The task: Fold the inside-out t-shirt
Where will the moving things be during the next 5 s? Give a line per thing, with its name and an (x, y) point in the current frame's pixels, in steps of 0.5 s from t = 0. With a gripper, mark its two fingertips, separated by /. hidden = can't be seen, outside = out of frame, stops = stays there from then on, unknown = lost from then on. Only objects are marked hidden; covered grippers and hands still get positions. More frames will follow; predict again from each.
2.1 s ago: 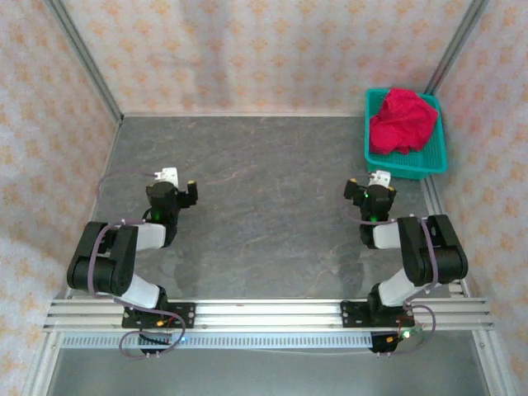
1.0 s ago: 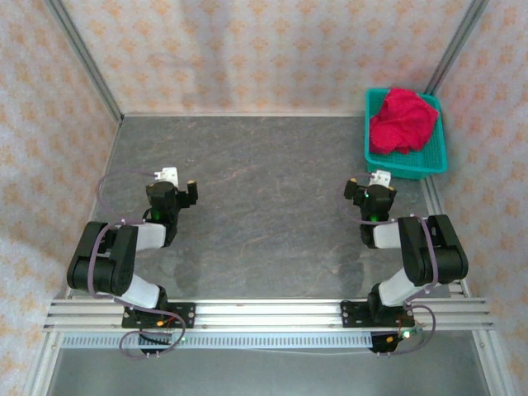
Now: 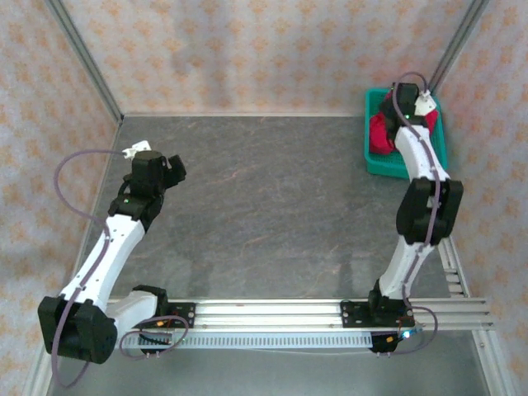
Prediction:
red t-shirt: (402, 123) (402, 123) (402, 123) (394, 108) (377, 93) (328, 122) (255, 175) (251, 172) (250, 172) (247, 170) (234, 147)
robot's left gripper: (142, 174)/(172, 161) (144, 177)/(172, 161) (152, 173)/(178, 156) (151, 172)/(176, 154) (143, 171)/(167, 153) (148, 177)/(171, 160) (160, 188)/(182, 171) (184, 196)/(202, 182) (192, 186)/(204, 176) (198, 175)/(198, 175) (112, 105)/(113, 104)
robot's right gripper: (393, 106)/(409, 128) (387, 120)/(391, 138) (389, 133)/(389, 133) (399, 93)/(399, 93) (406, 19)/(406, 19) (318, 8)/(318, 8) (236, 127)/(261, 137) (294, 193)/(316, 201) (274, 217)/(292, 224) (277, 218)/(277, 218) (348, 131)/(348, 131)

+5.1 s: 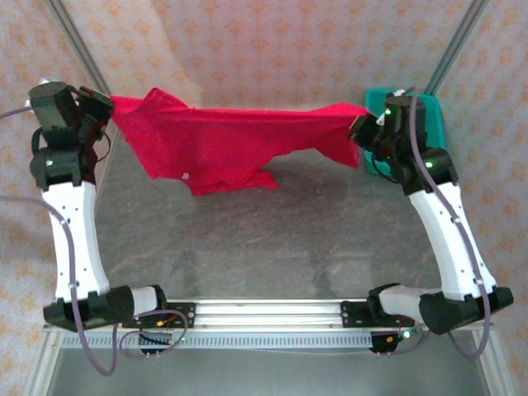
red t-shirt: (231, 141) (226, 151) (228, 173) (242, 199) (248, 200) (251, 200) (258, 203) (265, 209) (265, 211) stops
robot's left gripper: (100, 99)/(101, 99) (56, 68)/(56, 68) (80, 64)/(81, 63) (181, 123)/(203, 107) (178, 191)/(202, 175) (194, 176)/(216, 163) (249, 156)/(272, 149) (182, 156)/(204, 143) (193, 175)/(211, 161) (186, 153)/(203, 141) (193, 147)/(211, 136)
robot's right gripper: (357, 125)/(357, 125) (373, 115)/(373, 115) (354, 114)/(354, 114) (327, 123)/(350, 136) (296, 163)/(311, 170) (303, 189)/(315, 195) (281, 216)/(294, 223) (279, 174)/(289, 179) (283, 165)/(292, 170) (286, 178)/(299, 185) (292, 144)/(304, 151)

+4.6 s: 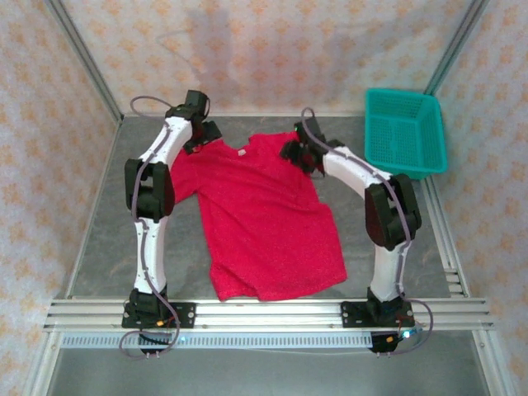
red t-shirt: (262, 213) (261, 211) (260, 210) (260, 210) (261, 206) (266, 193) (266, 193) (266, 188) (265, 176) stops
robot's left gripper: (193, 148)/(212, 138) (193, 154)/(211, 143) (185, 145)/(196, 135) (208, 149)/(226, 140) (216, 148)/(233, 139) (214, 133)/(230, 122) (208, 191)/(231, 185) (208, 204)/(230, 196) (202, 186)/(224, 180) (204, 202)/(229, 196) (204, 203)/(228, 197)
robot's right gripper: (285, 155)/(299, 163) (291, 141)/(303, 148) (323, 154)/(335, 163) (299, 144)/(313, 152) (293, 142)/(304, 152) (303, 120)/(314, 131) (292, 196)/(307, 199) (311, 211)/(325, 217) (312, 189)/(326, 195) (322, 229)/(331, 233) (315, 235)/(322, 238)

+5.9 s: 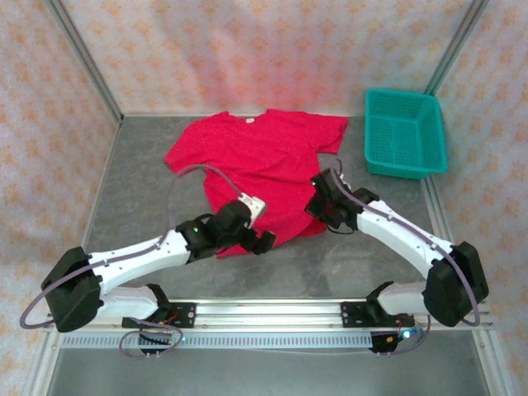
red t-shirt: (262, 173) (262, 169) (263, 169) (265, 169) (281, 176) (305, 188) (303, 185) (302, 182) (301, 177) stops
robot's left gripper: (246, 217)/(271, 233) (275, 213)/(298, 233) (256, 196)/(279, 207) (226, 187)/(228, 187) (283, 168)/(285, 169) (293, 193)/(294, 193) (310, 178)/(311, 178) (313, 177)/(315, 177) (338, 151)/(339, 151) (349, 152)/(350, 152) (296, 139)/(297, 138)
robot's right gripper: (316, 210)/(316, 210) (314, 202)/(315, 202) (330, 194)/(330, 194) (339, 193)/(339, 193) (381, 156)/(381, 156) (373, 184)/(374, 185) (362, 207)/(368, 212) (320, 231)/(321, 231) (301, 174)/(306, 179) (287, 164)/(296, 175) (337, 171)/(348, 183)

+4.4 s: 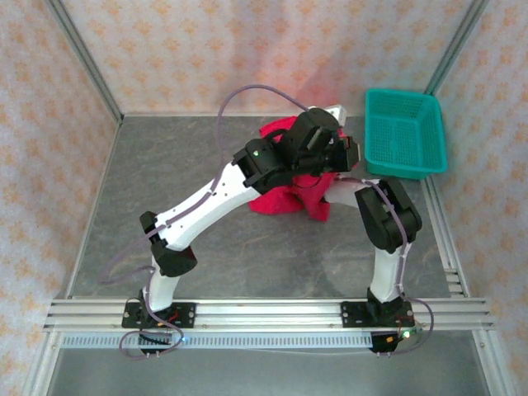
red t-shirt: (301, 170) (301, 173) (301, 177) (300, 175) (299, 170) (297, 165) (299, 154) (301, 140) (297, 162) (293, 183) (289, 200)
robot's left gripper: (354, 152)/(356, 151) (293, 137)/(295, 137) (308, 141)/(310, 141) (316, 130)/(317, 130) (279, 127)/(280, 127) (249, 127)/(250, 127) (237, 155)/(238, 155) (229, 172)/(230, 171) (210, 183)/(226, 174) (276, 188)/(296, 193) (298, 174)/(310, 178)
robot's right gripper: (286, 161)/(295, 172) (334, 168)/(344, 180) (309, 175)/(317, 183) (277, 157)/(293, 175) (283, 172)/(283, 172) (293, 163)/(293, 163) (298, 181)/(299, 181) (328, 92)/(328, 93) (308, 151)/(308, 151) (307, 153)/(307, 153) (310, 158)/(310, 159)

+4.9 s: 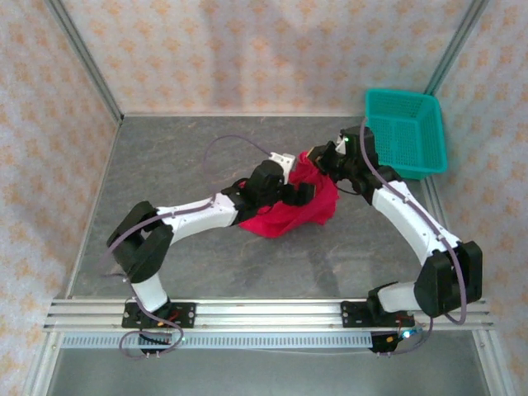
red t-shirt: (290, 200) (282, 196) (273, 192) (264, 187) (266, 199) (269, 211) (269, 212) (269, 212) (269, 212) (268, 163) (283, 167)
robot's left gripper: (289, 179)/(312, 186) (292, 170)/(293, 170) (283, 162)/(283, 162) (270, 149)/(271, 149) (252, 145)/(253, 145) (274, 213)/(286, 215) (247, 183)/(270, 182) (275, 200)/(287, 198) (284, 191)/(285, 191) (239, 71)/(240, 71) (190, 129)/(191, 128)
robot's right gripper: (309, 156)/(309, 156) (322, 163)/(337, 178) (310, 179)/(325, 191) (308, 194)/(308, 194) (317, 206)/(326, 214) (326, 191)/(338, 202) (327, 193)/(338, 203) (326, 194)/(337, 203) (308, 187)/(320, 200) (318, 141)/(318, 141) (364, 176)/(364, 176)

